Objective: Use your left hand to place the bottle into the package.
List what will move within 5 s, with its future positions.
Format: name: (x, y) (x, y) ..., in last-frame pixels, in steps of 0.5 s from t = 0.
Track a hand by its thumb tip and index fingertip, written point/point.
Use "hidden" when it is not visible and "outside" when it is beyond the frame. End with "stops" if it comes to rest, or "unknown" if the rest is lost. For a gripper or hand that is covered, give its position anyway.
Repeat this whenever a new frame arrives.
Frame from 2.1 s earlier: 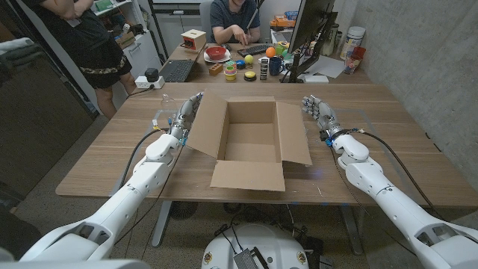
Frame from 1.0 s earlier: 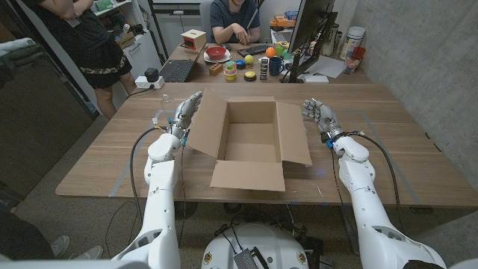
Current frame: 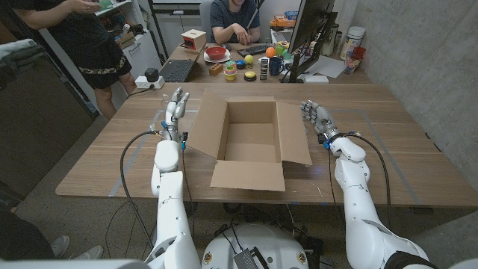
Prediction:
left robot hand: (187, 93)/(181, 88) (184, 91)/(168, 85) (179, 89)/(157, 87) (172, 89)/(146, 91) (167, 91)/(141, 95) (171, 93)/(145, 96) (176, 100)/(147, 98) (181, 105)/(150, 100) (184, 107)/(153, 102) (187, 104)/(158, 100) (188, 104)/(161, 100)
right robot hand: (308, 101)/(302, 103) (308, 101)/(301, 103) (308, 101)/(301, 103) (307, 101)/(301, 104) (305, 102)/(299, 104) (300, 102)/(298, 106) (296, 102)/(298, 107) (294, 104)/(299, 110) (294, 107)/(301, 114) (296, 110)/(303, 117) (297, 111)/(303, 118)

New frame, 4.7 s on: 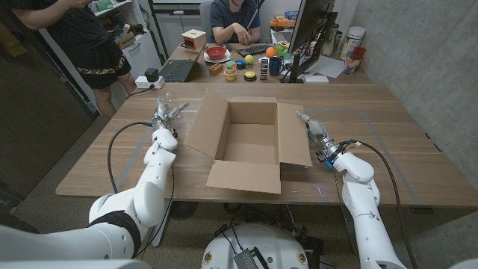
clear plastic bottle: (173, 108) (176, 108) (177, 108) (176, 108) (176, 104) (177, 96) (180, 87) (187, 81) (194, 77) (202, 73) (201, 67)
left robot hand: (188, 104)/(159, 100) (187, 104)/(163, 101) (186, 104)/(167, 101) (186, 104)/(169, 102) (187, 101)/(170, 98) (189, 95)/(170, 90) (192, 88)/(173, 81) (199, 83)/(183, 75) (206, 80)/(192, 71) (213, 76)/(201, 67) (214, 71)/(200, 60)

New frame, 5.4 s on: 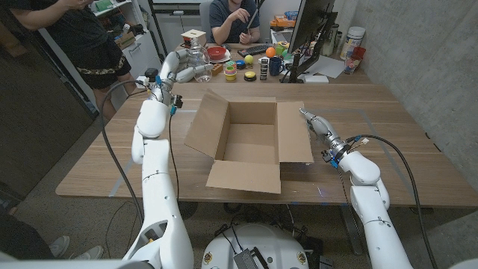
clear plastic bottle: (199, 62) (210, 58) (224, 52) (237, 46) (248, 36) (255, 52) (258, 67) (255, 84) (255, 100) (254, 116) (249, 125)
left robot hand: (213, 66)/(197, 53) (223, 63)/(206, 50) (236, 57)/(221, 44) (249, 51)/(235, 37) (259, 43)/(246, 28) (264, 57)/(252, 43) (267, 73)/(258, 58) (262, 90)/(256, 74) (263, 108)/(259, 91) (260, 125)/(259, 108) (253, 134)/(254, 118)
right robot hand: (300, 109)/(305, 117) (301, 111)/(305, 119) (302, 113)/(305, 120) (302, 114)/(305, 121) (304, 114)/(306, 122) (305, 114)/(306, 122) (305, 114)/(306, 122) (306, 113)/(306, 121) (307, 113)/(306, 120) stops

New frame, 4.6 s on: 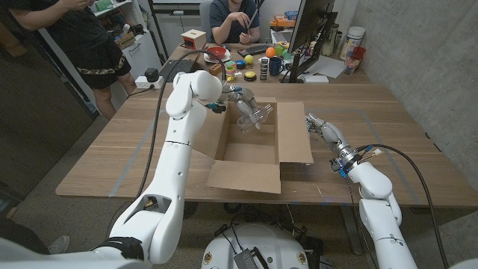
clear plastic bottle: (254, 119) (248, 127) (245, 132) (244, 133) (248, 140) (252, 148) (255, 153) (252, 150) (251, 143) (252, 145) (252, 148)
left robot hand: (259, 128)/(258, 111) (252, 136)/(253, 120) (246, 142)/(249, 126) (243, 145)/(249, 128) (246, 145)/(247, 129) (251, 145)/(248, 127) (254, 139)/(249, 122) (256, 135)/(251, 117) (258, 129)/(252, 109) (259, 121)/(254, 102) (260, 114)/(256, 95)

